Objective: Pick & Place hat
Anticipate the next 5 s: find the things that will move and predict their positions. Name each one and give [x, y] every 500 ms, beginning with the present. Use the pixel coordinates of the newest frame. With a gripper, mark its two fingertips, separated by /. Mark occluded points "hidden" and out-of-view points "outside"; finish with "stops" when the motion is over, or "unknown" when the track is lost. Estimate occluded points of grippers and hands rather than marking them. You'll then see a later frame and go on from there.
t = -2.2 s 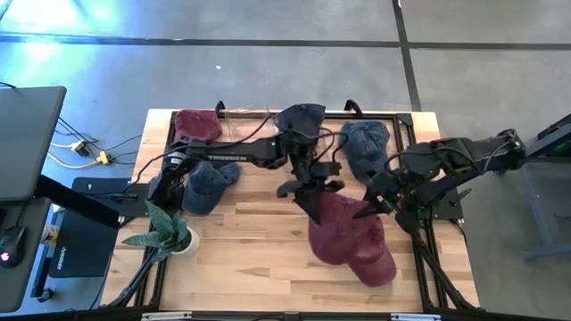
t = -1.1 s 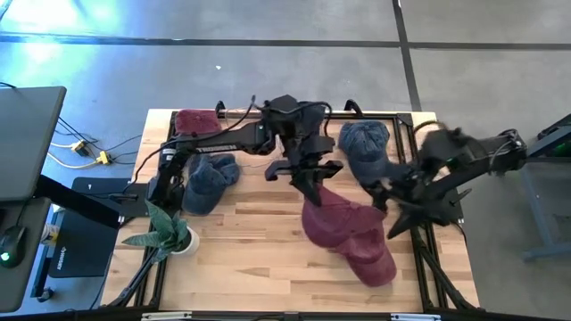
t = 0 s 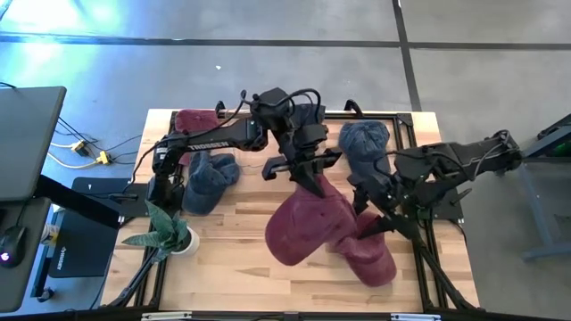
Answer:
maroon baseball cap: [309, 221] [327, 216] [337, 219] [340, 225] [344, 230] [346, 227] [346, 224] [346, 224] [339, 227] stops
robot's left gripper: [325, 196]/[325, 196] [324, 198]/[324, 198] [323, 198]/[323, 198] [334, 195]/[325, 197] [323, 215]/[312, 216] [334, 207]/[329, 208] [329, 209]/[329, 209] [328, 210]/[328, 210] [329, 210]/[326, 211] [327, 217]/[317, 219] [318, 219]/[317, 219]
robot's right gripper: [360, 240]/[347, 226] [365, 226]/[355, 215] [373, 232]/[372, 231] [367, 227]/[367, 227] [380, 232]/[379, 231] [380, 231]/[380, 231] [383, 231]/[377, 227] [386, 233]/[379, 230] [372, 238]/[371, 237] [373, 228]/[372, 227] [376, 231]/[375, 230]

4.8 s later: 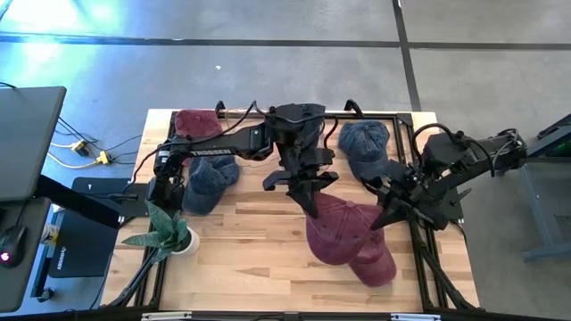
maroon baseball cap: [342, 227] [335, 228] [346, 225] [343, 223] [337, 221] [335, 222] [343, 229] [350, 238] [353, 246] [355, 243] [353, 239]
robot's left gripper: [317, 220]/[316, 220] [320, 218]/[320, 218] [320, 218]/[320, 218] [318, 219]/[318, 219] [321, 208]/[321, 208] [330, 211]/[321, 213] [326, 212]/[317, 213] [326, 203]/[317, 205] [326, 227]/[320, 228] [321, 225]/[320, 225] [344, 201]/[333, 205]
robot's right gripper: [375, 229]/[374, 228] [368, 231]/[357, 225] [381, 226]/[367, 221] [371, 231]/[361, 222] [372, 229]/[371, 228] [364, 221]/[364, 221] [369, 225]/[369, 225] [381, 235]/[380, 235] [376, 229]/[376, 229] [396, 235]/[395, 235] [382, 225]/[382, 225]

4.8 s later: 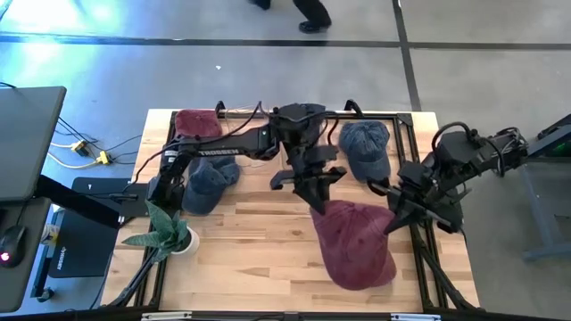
maroon baseball cap: [354, 242] [351, 235] [349, 234] [347, 229] [344, 218] [341, 199] [316, 152] [289, 136] [262, 120] [252, 119] [251, 120]
robot's left gripper: [329, 213]/[324, 214] [357, 207]/[345, 213] [353, 218]/[345, 221] [339, 218]/[337, 218] [343, 197]/[343, 197] [355, 180]/[355, 180] [324, 139]/[324, 139] [281, 108]/[281, 108] [259, 100]/[259, 100] [266, 109]/[266, 109] [263, 112]/[263, 112]
robot's right gripper: [387, 231]/[386, 231] [376, 222]/[376, 222] [372, 219]/[372, 219] [376, 225]/[375, 224] [388, 219]/[377, 212] [389, 199]/[384, 188] [381, 171]/[381, 158] [340, 137]/[345, 127] [321, 124]/[325, 115] [333, 108]/[337, 101] [334, 105]/[339, 100]

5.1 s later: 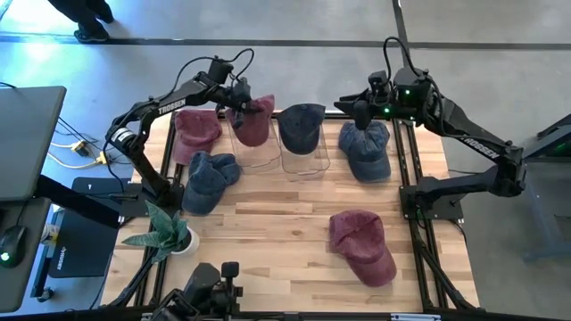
robot's left gripper: [262, 110]/[262, 110] [260, 107]/[260, 114] [256, 112]/[255, 120] [254, 115]/[253, 124] [253, 111]/[253, 123] [247, 94]/[248, 111] [244, 77]/[247, 95] [291, 103]/[288, 123] [311, 116]/[311, 135] [311, 117]/[311, 136] [310, 112]/[309, 131]
robot's right gripper: [334, 105]/[339, 101] [334, 107]/[339, 103] [335, 111]/[340, 107] [335, 115]/[340, 111] [335, 117]/[339, 113] [335, 117]/[339, 113] [339, 120]/[344, 115] [346, 126]/[351, 122] [366, 136]/[371, 126] [368, 138]/[371, 130] [368, 136]/[368, 136]

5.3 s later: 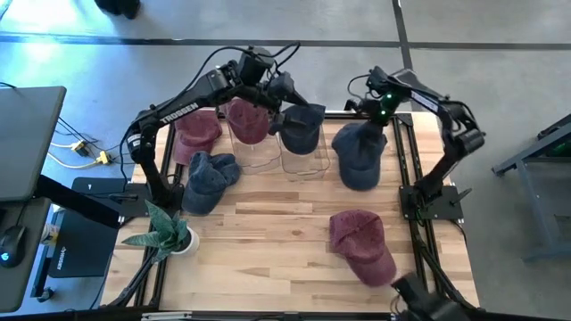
blue baseball cap: [359, 154] [360, 140] [337, 142] [338, 154] [331, 157] [330, 146] [341, 144] [338, 139] [332, 134] stops
robot's left gripper: [308, 107]/[306, 126] [328, 102]/[324, 121] [351, 110]/[345, 131] [346, 130]/[336, 146] [332, 143]/[332, 144] [333, 129]/[333, 129] [337, 123]/[337, 124] [329, 119]/[329, 119] [327, 117]/[326, 117] stops
robot's right gripper: [368, 138]/[369, 138] [366, 138]/[366, 138] [352, 134]/[352, 134] [351, 140]/[350, 140] [350, 141]/[349, 140] [363, 142]/[360, 130] [372, 148]/[365, 140] [370, 144]/[368, 142] [370, 138]/[367, 124] [363, 140]/[363, 139] [369, 138]/[369, 137]

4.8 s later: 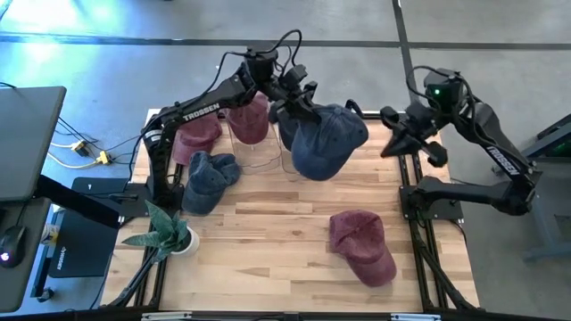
blue baseball cap: [327, 141] [333, 132] [332, 132] [337, 134] [337, 133] [330, 125] [330, 117] [337, 94] [341, 86] [342, 94] [343, 102]
robot's left gripper: [322, 120]/[321, 120] [326, 115]/[326, 115] [327, 113]/[327, 114] [329, 111]/[328, 111] [329, 106]/[329, 106] [330, 96]/[330, 96] [328, 96]/[328, 96] [330, 74]/[330, 74] [329, 54]/[329, 54] [319, 66]/[316, 71] [318, 61]/[316, 66]
robot's right gripper: [381, 155]/[380, 155] [367, 133]/[365, 125] [365, 128]/[363, 115] [374, 138]/[374, 138] [365, 127]/[365, 127] [360, 139]/[356, 129] [361, 123]/[361, 121] [355, 143]/[355, 133] [352, 108]/[350, 102] [357, 114]/[357, 114] [359, 125]/[358, 125]

